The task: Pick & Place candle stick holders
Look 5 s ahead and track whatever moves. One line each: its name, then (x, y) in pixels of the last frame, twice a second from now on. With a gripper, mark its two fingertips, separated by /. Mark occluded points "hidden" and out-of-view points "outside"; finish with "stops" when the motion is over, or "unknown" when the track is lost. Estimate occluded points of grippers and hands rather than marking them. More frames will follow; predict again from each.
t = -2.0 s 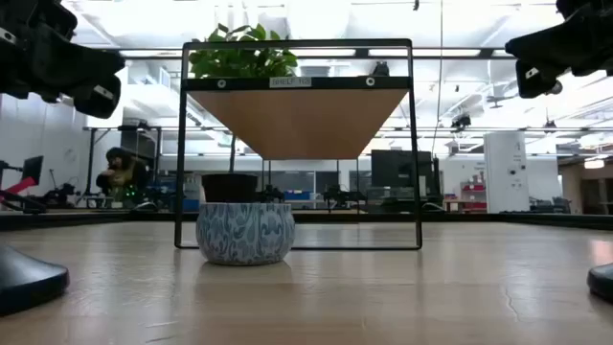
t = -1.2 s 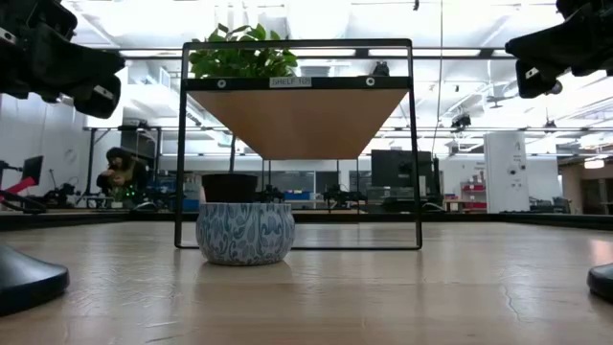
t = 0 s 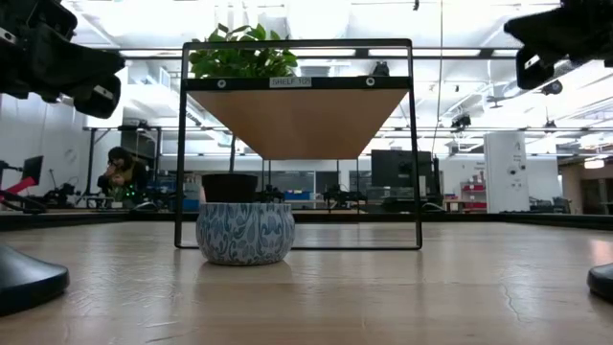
pink round candle holder: hidden hidden hidden hidden hidden hidden hidden hidden hidden (541, 32) (429, 50)
robot's right gripper: (508, 25)/(508, 25) outside outside outside outside outside outside outside outside (543, 51)/(543, 51) (411, 59)/(411, 59)

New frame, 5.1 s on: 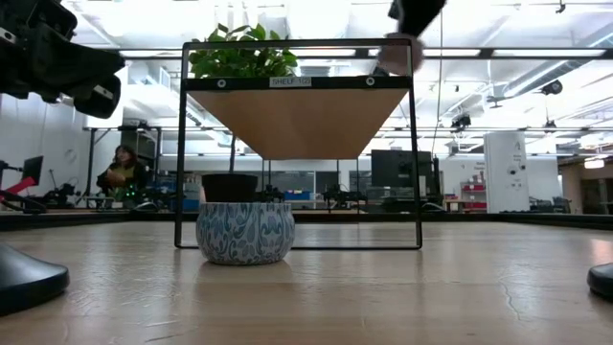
pink round candle holder: (400, 55) (369, 78) hidden hidden hidden hidden hidden hidden hidden hidden hidden
robot's right gripper: (393, 59)/(393, 59) (347, 93)/(347, 93) (350, 134)/(350, 134) (346, 134)/(346, 134) (340, 133)/(340, 133) (341, 126)/(341, 126) (347, 100)/(347, 101) (335, 46)/(334, 49) outside outside (314, 22)/(295, 31)

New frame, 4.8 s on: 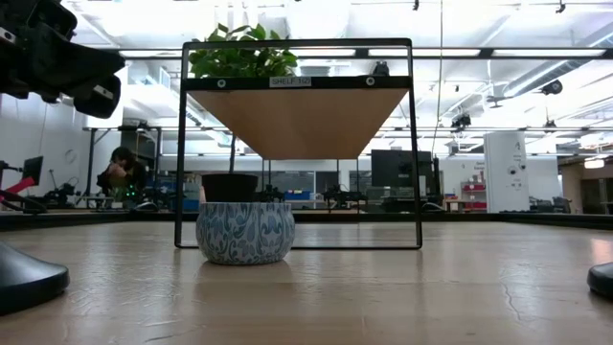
blue patterned candle holder: (245, 233) (245, 233) (243, 232) (240, 231) (239, 230) (239, 230) (239, 230) (241, 226) (252, 208) hidden hidden
robot's right gripper: outside (298, 64)/(275, 72) (281, 180)/(262, 171) (280, 227)/(265, 214) (252, 196)/(246, 183) (253, 199)/(248, 188) (242, 206)/(240, 195) (248, 220)/(246, 212) (254, 223)/(253, 222) (234, 64)/(234, 64) outside

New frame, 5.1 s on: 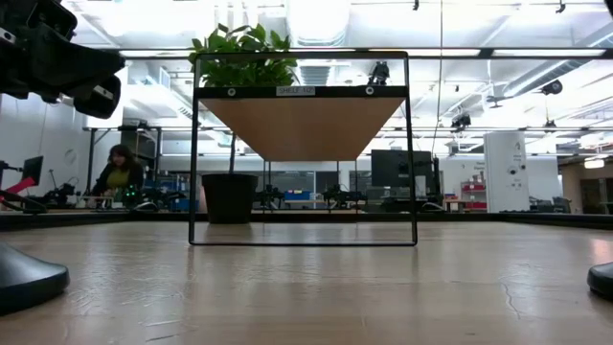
robot's right gripper: outside (276, 39)/(276, 39) (291, 84)/(291, 84) (283, 110)/(283, 110) (287, 127)/(287, 127) (292, 129)/(292, 129) (292, 135)/(293, 136) (289, 125)/(294, 129) (293, 109)/(297, 113) (296, 80)/(299, 84) outside

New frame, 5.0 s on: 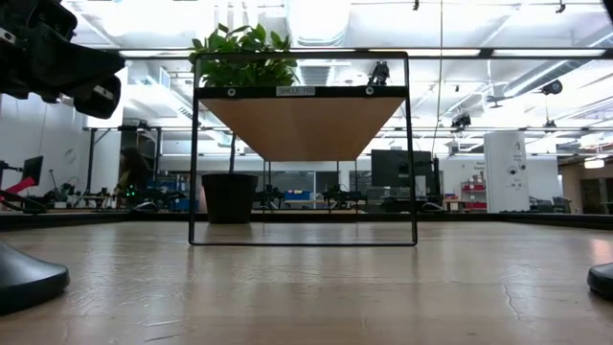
black candlestick holder: (602, 281) (602, 281) (602, 281) (602, 281) (602, 281) (602, 281) (595, 263) (586, 241) (505, 150) (423, 59) (362, 14)

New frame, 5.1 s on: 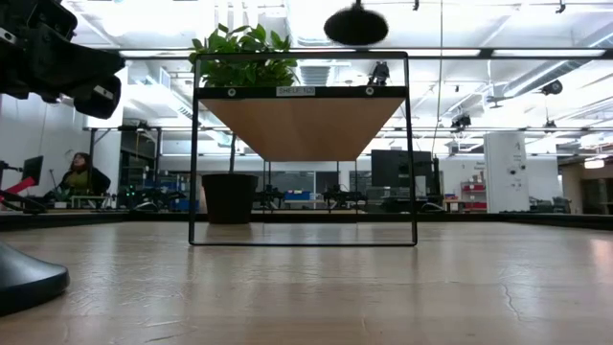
black candlestick holder: (356, 19) (356, 44) (359, 52) (354, 56) stops
robot's left gripper: (111, 56)/(111, 56) (111, 56)/(111, 56) (111, 56)/(111, 56) (111, 56)/(111, 56) (111, 56)/(111, 56) (111, 56)/(111, 56) (111, 56)/(111, 56) (111, 56)/(111, 56) (111, 56)/(111, 56) (111, 56)/(111, 56) outside
robot's right gripper: outside outside outside outside outside outside outside outside outside outside/(440, 11) (422, 5)/(416, 10)

